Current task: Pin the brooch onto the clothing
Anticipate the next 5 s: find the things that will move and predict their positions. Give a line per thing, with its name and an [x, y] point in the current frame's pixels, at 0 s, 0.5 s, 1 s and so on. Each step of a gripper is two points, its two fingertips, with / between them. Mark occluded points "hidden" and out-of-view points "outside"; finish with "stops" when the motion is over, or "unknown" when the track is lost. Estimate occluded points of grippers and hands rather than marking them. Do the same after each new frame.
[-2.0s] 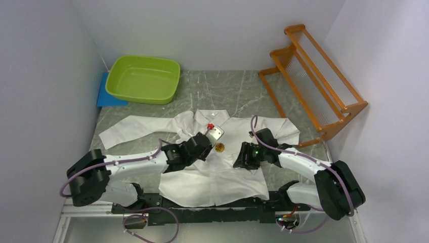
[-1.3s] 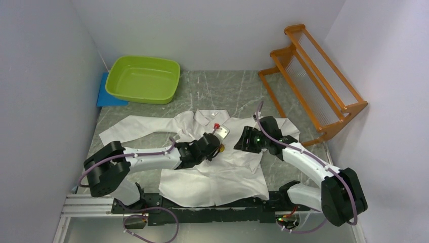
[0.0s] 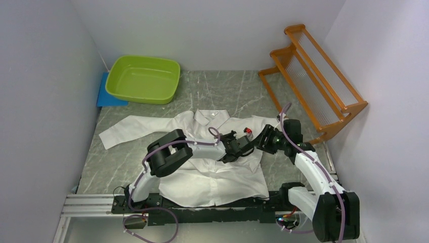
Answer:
robot's left gripper: [218, 138]/[218, 138] [226, 140]/[226, 140] [228, 141]/[228, 141] [217, 136]/[217, 136] [219, 134]/[219, 134] [222, 138]/[222, 138] [233, 144]/[233, 144] [227, 138]/[227, 138] [225, 135]/[225, 135] [227, 130]/[227, 130] [230, 130]/[230, 130]
robot's right gripper: [250, 143]/[257, 146] [255, 141]/[264, 145] [253, 131]/[265, 133] [258, 126]/[273, 130] [264, 123]/[282, 127] [264, 124]/[282, 127] [264, 124]/[282, 127] [263, 124]/[280, 128] [248, 136]/[260, 138] [238, 140]/[247, 138] [233, 137]/[239, 135]

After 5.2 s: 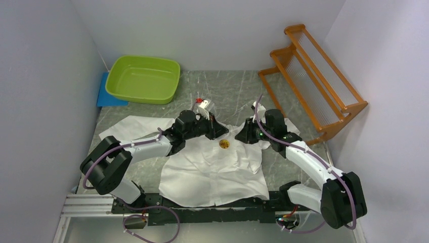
gold round brooch: [224, 144] [223, 145] [223, 147] [222, 149] [222, 150] [222, 150] [222, 149] [222, 147] [221, 147] [220, 149] [219, 151]
robot's left gripper: [228, 130]/[228, 130] [226, 129]/[226, 129] [227, 134]/[227, 134] [227, 135]/[227, 135] [227, 137]/[227, 137] [227, 137]/[227, 137] [227, 135]/[227, 135] [227, 132]/[227, 132] [226, 132]/[226, 132] [224, 134]/[224, 134] [221, 137]/[221, 137]
robot's right gripper: [236, 137]/[238, 136] [233, 132]/[245, 123] [231, 139]/[236, 128] [230, 138]/[232, 133] [229, 137]/[231, 130] [228, 140]/[229, 135] [227, 136]/[227, 135] [228, 133]/[228, 132] [227, 131]/[228, 131] [227, 134]/[227, 133] [229, 130]/[237, 119]

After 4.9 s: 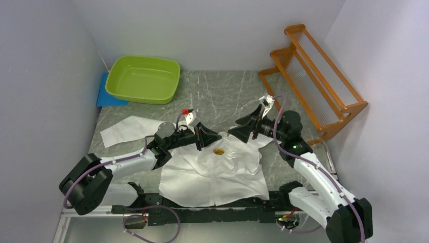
white shirt: [206, 161] [206, 162] [207, 162] [208, 162] [208, 162] [208, 162] [209, 159] [210, 156] [210, 156] [210, 156] [211, 152]
gold round brooch: [219, 151] hidden [218, 158] [218, 159] [218, 160] [218, 160] [217, 153] [216, 149] [215, 148] [215, 148] [218, 139]
robot's left gripper: [221, 137]/[221, 137] [216, 138]/[216, 138] [214, 131]/[213, 150] [194, 110]/[210, 123] [198, 123]/[212, 128] [209, 139]/[215, 142] [206, 122]/[206, 122] [196, 112]/[196, 112] stops
robot's right gripper: [228, 130]/[235, 121] [230, 127]/[240, 120] [227, 143]/[236, 141] [230, 159]/[241, 160] [228, 133]/[242, 133] [235, 138]/[245, 138] [252, 118]/[252, 118] [249, 118]/[261, 122] [216, 106]/[227, 107] [213, 119]/[222, 122] [219, 114]/[219, 114]

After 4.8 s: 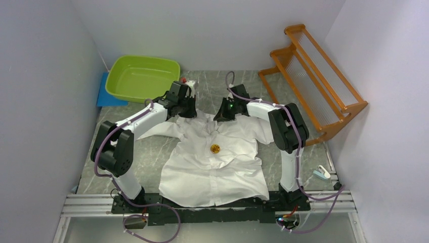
white shirt: [210, 156] [212, 146] stops
gold round brooch: [215, 148] [222, 124] [221, 118] [221, 118] [221, 118] [221, 118] [221, 118] [222, 121] stops
robot's left gripper: [196, 115]/[196, 115] [200, 93]/[200, 93] [191, 79]/[205, 81] [174, 97]/[191, 97] [158, 163]/[174, 154] [165, 179]/[169, 175] [170, 176]/[170, 176] [154, 176]/[168, 165] [155, 143]/[170, 135] [150, 129]/[160, 122] [146, 125]/[146, 125]
robot's right gripper: [215, 120]/[215, 120] [231, 88]/[231, 88] [232, 77]/[236, 79] [243, 82]/[255, 86] [253, 144]/[264, 150] [256, 165]/[260, 168] [260, 169]/[261, 169] [262, 166]/[269, 173] [245, 156]/[254, 161] [242, 156]/[251, 160] [241, 153]/[251, 157]

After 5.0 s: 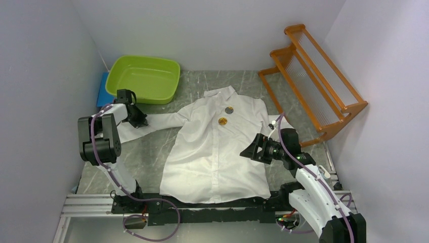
gold round brooch: [223, 121] [223, 121] [223, 121] [222, 121] [220, 122] [216, 124] [214, 124] [214, 124] [214, 120] stops
grey round brooch: [229, 110] [229, 110] [229, 110] [228, 110] [225, 111] [219, 113] [218, 113] [218, 113] [219, 109] stops
robot's left gripper: [147, 124]/[147, 124] [137, 128]/[144, 119] [149, 125]/[158, 117] [151, 124]/[151, 124] [120, 122]/[120, 122] [107, 117]/[122, 107] [164, 97]/[175, 94] [192, 108]/[201, 107] [197, 98]/[201, 98] [194, 96]/[206, 95] [202, 96]/[215, 95]
robot's right gripper: [241, 153]/[251, 157] [241, 151]/[252, 154] [241, 151]/[252, 154] [242, 150]/[253, 153] [242, 147]/[254, 150] [245, 133]/[260, 137] [235, 100]/[249, 102] [219, 110]/[231, 110] [221, 100]/[234, 102] [227, 94]/[241, 96] [250, 96]/[267, 100]

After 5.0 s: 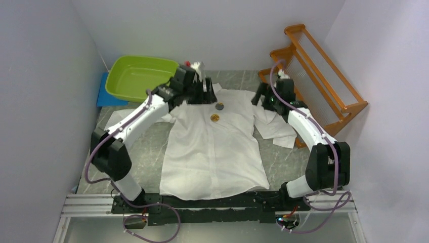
robot's left gripper: [203, 101]/[217, 101] [220, 164]/[234, 168] [218, 174]/[230, 177] [221, 180]/[230, 181] [218, 183]/[234, 187] [198, 134]/[212, 131] [134, 130]/[141, 116] [120, 137]/[124, 122] [121, 123]/[123, 112] [121, 117]/[121, 117] [111, 130]/[111, 130]
robot's right gripper: [252, 102]/[269, 107] [270, 124]/[286, 133] [275, 132]/[286, 139] [290, 113]/[290, 114] [289, 102]/[304, 111] [254, 111]/[269, 114] [238, 142]/[252, 145] [249, 140]/[263, 147] [252, 139]/[266, 145] stops

